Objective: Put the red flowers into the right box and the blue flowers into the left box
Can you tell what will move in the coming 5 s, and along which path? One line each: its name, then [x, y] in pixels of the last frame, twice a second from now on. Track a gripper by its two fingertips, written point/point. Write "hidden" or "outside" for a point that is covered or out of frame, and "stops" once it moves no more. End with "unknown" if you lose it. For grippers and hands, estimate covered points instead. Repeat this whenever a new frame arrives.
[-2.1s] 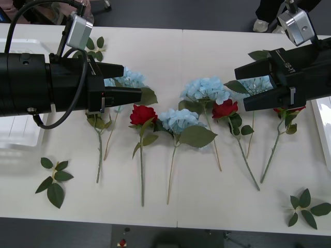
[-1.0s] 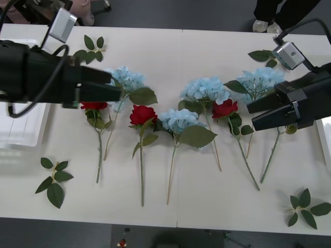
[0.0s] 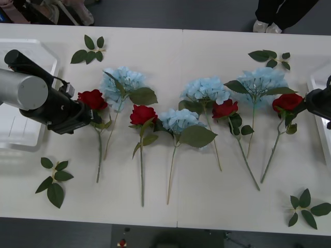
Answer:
red rose: [96, 127] [92, 112] [88, 97] [94, 74] [162, 43] [223, 49] [228, 49] stops
red rose: [283, 129] [283, 129] [283, 129] [282, 128] [294, 108] [317, 83] hidden hidden hidden hidden hidden
robot's left gripper: [99, 121]/[75, 130] [106, 122]/[89, 127] [95, 124]/[95, 124] [81, 62]/[81, 62] [165, 32]/[165, 32] [226, 34]/[226, 33] stops
robot's right gripper: [296, 113]/[326, 126] [277, 124]/[304, 136] [270, 122]/[292, 131] [270, 133]/[281, 137] [273, 125]/[273, 125] outside outside outside [325, 85]/outside [292, 80]/[299, 73] [253, 109]/[257, 94]

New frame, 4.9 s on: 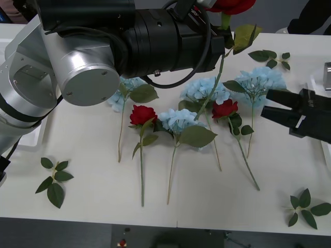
red rose: [228, 49] [228, 49] [228, 49] [246, 50] [276, 53] [294, 54] hidden hidden hidden hidden hidden
blue hydrangea: [126, 102] [126, 102] [126, 102] [126, 102] [126, 102] [126, 102] [125, 101] [124, 97] [123, 92] [83, 87] [16, 81]
robot's left gripper: [226, 32]/[226, 32] [226, 32]/[226, 32] [226, 32]/[226, 32] [230, 37]/[221, 28] [240, 48]/[211, 18] [132, 79]/[108, 71] [118, 106]/[95, 107] [133, 112]/[111, 107] [124, 113]/[123, 112] [58, 57]/[58, 57] outside
robot's right gripper: [262, 109]/[266, 94] [215, 93]/[224, 79] [197, 77]/[203, 70] [195, 76]/[195, 76] [217, 78]/[217, 77] outside outside outside [329, 106]/outside [275, 112]/[296, 117] [245, 113]/[265, 116]

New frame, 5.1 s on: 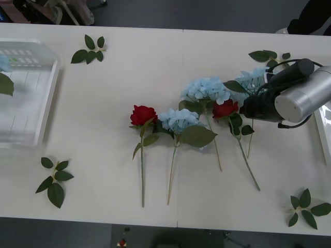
blue hydrangea: [3, 80] [10, 90] stops
blue hydrangea: [258, 101] [257, 101] [254, 102] [264, 73] [259, 51] [234, 40] [209, 28] [193, 25] [182, 29] hidden hidden
robot's left gripper: outside outside [106, 84]/[86, 82] [147, 147]/[127, 135] [157, 139]/[137, 124] [157, 109]/[137, 97] [201, 89]/[186, 81] [186, 85]/[186, 85] [184, 82]/[184, 81] [11, 62]/[11, 62] outside
robot's right gripper: [242, 111]/[262, 115] [239, 113]/[251, 116] [244, 114]/[244, 115] [276, 81]/[276, 81] [237, 79]/[237, 79] [199, 54]/[199, 54] [183, 50]/[183, 50] [182, 47]/[182, 47] [181, 64]/[189, 55] [205, 99]/[219, 93] [248, 123]/[270, 115]

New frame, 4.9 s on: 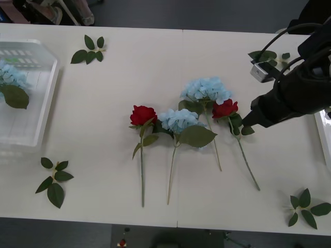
red rose: [143, 145] [143, 145] [143, 145] [143, 145] [143, 145] [142, 145] [134, 126] [116, 63] [187, 32] [208, 30] [209, 31]
red rose: [235, 135] [235, 135] [235, 135] [236, 134] [251, 124] [305, 81] hidden hidden hidden hidden hidden
blue hydrangea: [205, 112] [205, 112] [205, 112] [206, 112] [207, 110] [210, 107] stops
blue hydrangea: [182, 144] [182, 144] [182, 144] [182, 144] [182, 144] [182, 144] [196, 154] [199, 157] stops
robot's left gripper: outside outside [23, 65]/[10, 63] [127, 145]/[106, 136] [150, 151]/[130, 136] [148, 157]/[141, 149] [134, 141]/[134, 140] [79, 48]/[79, 48] [200, 6]/[199, 6] [215, 26]/[215, 26] [215, 26]/[215, 26]
robot's right gripper: [245, 123]/[266, 116] [249, 133]/[269, 123] [235, 137]/[254, 126] [232, 138]/[245, 132] [241, 133]/[242, 132] [288, 91]/[289, 91] outside outside outside [271, 83]/[287, 79] [249, 78]/[260, 71]

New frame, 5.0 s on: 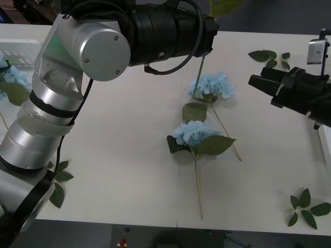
robot's left gripper: [215, 26]/[215, 26] [215, 26]/[215, 26] [215, 26]/[215, 26] [217, 27]/[213, 26] [224, 26]/[193, 16] [174, 26]/[143, 12] [132, 113]/[111, 93] [132, 105]/[110, 85] stops
robot's right gripper: [249, 78]/[260, 71] [206, 76]/[218, 66] [185, 65]/[195, 58] [180, 63]/[180, 63] [181, 64]/[181, 64] [255, 92]/[255, 92] outside outside outside [293, 114]/[315, 110] [217, 98]/[237, 90]

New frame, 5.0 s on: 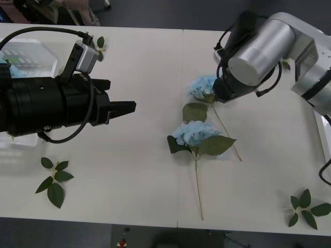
blue hydrangea: [210, 107] [210, 107] [212, 107] [219, 92] [219, 66] [201, 52] [184, 37] [164, 33] [142, 36] [78, 63] [2, 102]
robot's left gripper: [132, 105]/[110, 85] [132, 105]/[110, 85] [132, 105]/[110, 85] [132, 105]/[110, 85] [132, 105]/[110, 85] [135, 102]/[114, 93] [193, 106]/[173, 105] [191, 100]/[189, 100] [186, 97]/[186, 97] [59, 77]/[59, 77] [22, 109]/[22, 109]
robot's right gripper: [217, 98]/[237, 90] [206, 114]/[224, 105] [214, 116]/[226, 110] [216, 113]/[216, 113] [231, 60]/[231, 60] [209, 43]/[209, 42] [174, 43]/[174, 43] [160, 45]/[161, 45] [158, 49]/[164, 47] [165, 59]/[176, 58] [192, 134]/[216, 135]

